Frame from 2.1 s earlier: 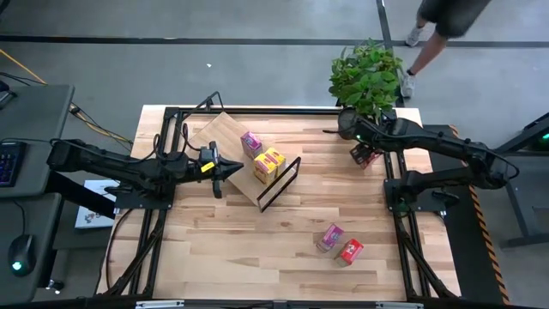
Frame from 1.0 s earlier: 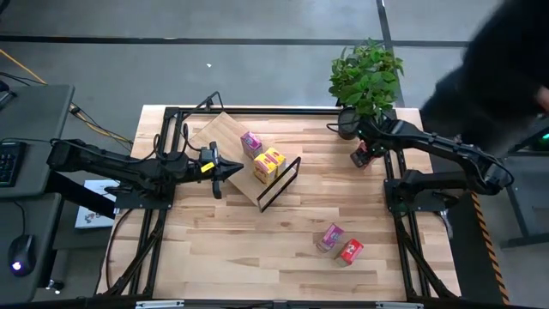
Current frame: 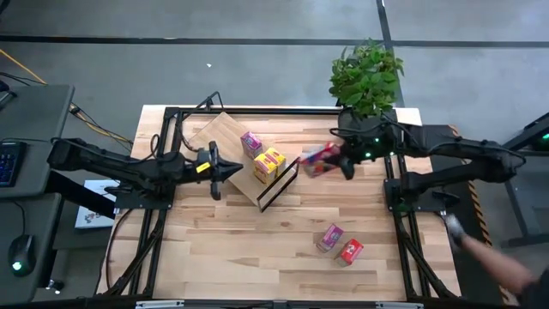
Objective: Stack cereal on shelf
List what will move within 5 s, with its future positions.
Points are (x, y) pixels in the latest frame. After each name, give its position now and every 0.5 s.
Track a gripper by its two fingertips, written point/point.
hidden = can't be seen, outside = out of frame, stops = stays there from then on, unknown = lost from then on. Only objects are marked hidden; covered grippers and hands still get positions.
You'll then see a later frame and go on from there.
red cereal box: (321, 160) (263, 135) (234, 118) (230, 121) (233, 125) (240, 128) stops
robot's left gripper: (243, 166)/(243, 166) (232, 175)/(232, 175) stops
robot's right gripper: (324, 160)/(326, 156) (271, 138)/(273, 132) (239, 120)/(242, 115) (235, 123)/(238, 118) (234, 127)/(238, 119) (233, 126)/(238, 118) (250, 111)/(253, 106) (261, 114)/(261, 114) (255, 123)/(255, 123) (252, 129)/(252, 129) (261, 123)/(261, 123)

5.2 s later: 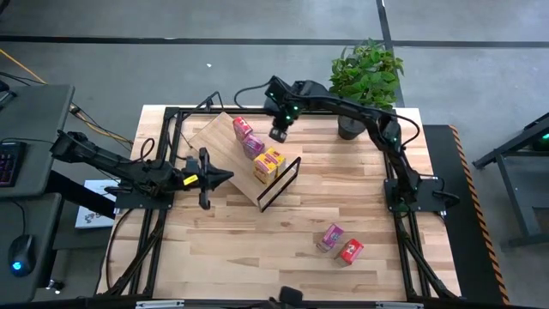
purple cereal box: (329, 238) (329, 238) (329, 238) (329, 238) (329, 238) (329, 238) (329, 238) (329, 238) (324, 238) (278, 185) (242, 153)
robot's left gripper: (234, 174)/(234, 174) (234, 173)/(234, 173) (233, 168)/(233, 168) (233, 166)/(233, 166) (233, 167)/(233, 167) (233, 167)/(233, 167) (233, 167)/(233, 167) (233, 168)/(233, 168) (233, 168)/(233, 168) (233, 170)/(233, 170) (208, 177)/(208, 177)
robot's right gripper: (274, 129)/(274, 129) (315, 144)/(315, 144) (327, 173)/(327, 172) (327, 191)/(324, 171) (344, 237)/(329, 216) (339, 245)/(324, 225) (338, 247)/(323, 228) (335, 244)/(322, 228) (325, 243)/(316, 233) (278, 205)/(275, 191) (241, 150)/(243, 138)

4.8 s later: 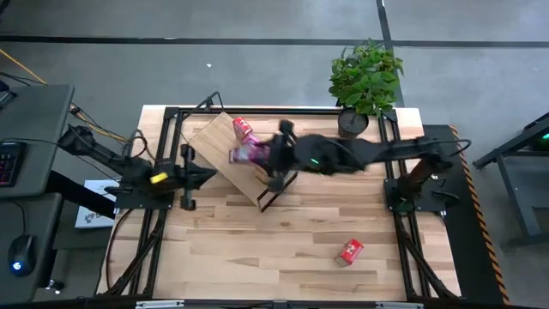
purple cereal box: (250, 154) (232, 153) (237, 156) stops
robot's left gripper: (217, 171)/(217, 171) (209, 179)/(209, 179) (210, 180)/(210, 180) (210, 180)/(210, 180) (210, 181)/(210, 181) (212, 176)/(212, 176) (220, 168)/(220, 168) (224, 183)/(224, 183) (230, 172)/(230, 172) (234, 165)/(234, 165) (237, 174)/(237, 174)
robot's right gripper: (252, 159)/(254, 145) (228, 152)/(232, 142) (234, 153)/(239, 145) (237, 152)/(244, 144) (237, 155)/(245, 144) (235, 152)/(241, 139) (262, 141)/(263, 138) (296, 153)/(296, 153) (303, 152)/(303, 152) stops

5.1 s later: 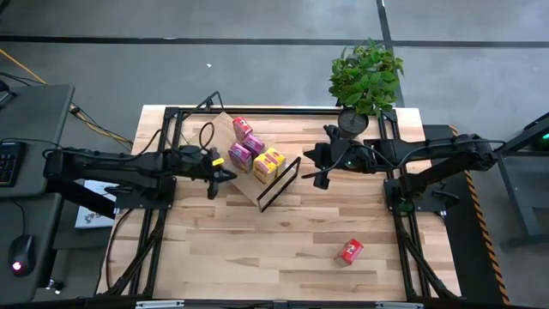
red cereal box: (349, 252) (349, 252) (349, 252) (349, 252) (349, 252) hidden hidden hidden (266, 180) (260, 156) (260, 151)
robot's left gripper: (237, 177)/(237, 177) (238, 182)/(238, 182) (239, 174)/(239, 174) (239, 171)/(239, 171) (238, 169)/(238, 169) (238, 169)/(238, 169) (238, 169)/(238, 169) (234, 158)/(234, 158) (220, 152)/(220, 153) (229, 151)/(229, 168) (246, 138)/(250, 158)
robot's right gripper: (304, 154)/(304, 154) (318, 173)/(320, 165) (342, 221)/(335, 201) (345, 243)/(334, 223) (362, 265)/(347, 247) (361, 258)/(346, 242) (355, 261)/(343, 248) (328, 258)/(323, 252) (266, 159)/(265, 149) (267, 162)/(266, 151) (265, 155)/(265, 145)

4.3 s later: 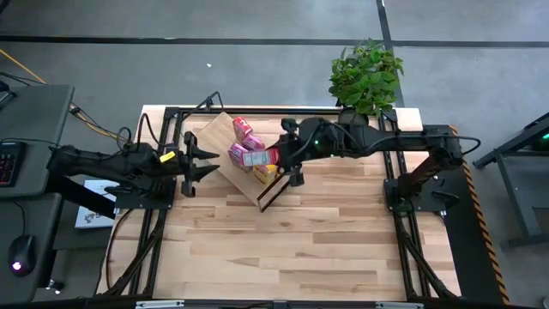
red cereal box: (261, 158) (260, 153) (259, 149) (258, 149) (241, 124) (218, 134) (217, 136) (218, 142) (218, 148) (215, 153) (217, 156)
robot's left gripper: (221, 156)/(221, 165) (241, 143)/(245, 163) (248, 133)/(253, 152) (250, 138)/(253, 148) (227, 122)/(231, 131) (210, 136)/(213, 144) (205, 137)/(210, 141) (208, 148)/(213, 152) (211, 155)/(216, 159) (212, 162)/(218, 166) (213, 161)/(219, 167)
robot's right gripper: (267, 161)/(265, 151) (267, 156)/(266, 146) (265, 155)/(264, 145) (264, 154)/(263, 144) (273, 154)/(273, 133) (278, 162)/(277, 141) stops

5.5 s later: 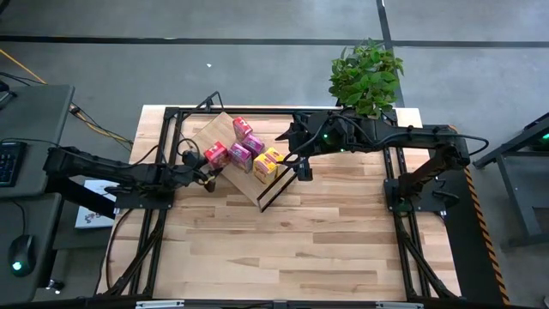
red cereal box: (217, 155) (217, 155) (217, 155) (217, 155) (217, 155) (217, 152) (217, 148) (218, 146) (220, 144) (223, 142) (225, 141)
robot's left gripper: (214, 159)/(222, 169) (210, 154)/(220, 164) (210, 142)/(219, 154) (215, 159)/(216, 161) (217, 173)/(217, 173) (215, 166)/(215, 166) (211, 156)/(211, 156) (207, 148)/(207, 148) (211, 146)/(211, 146) (216, 146)/(216, 146) (221, 149)/(221, 149)

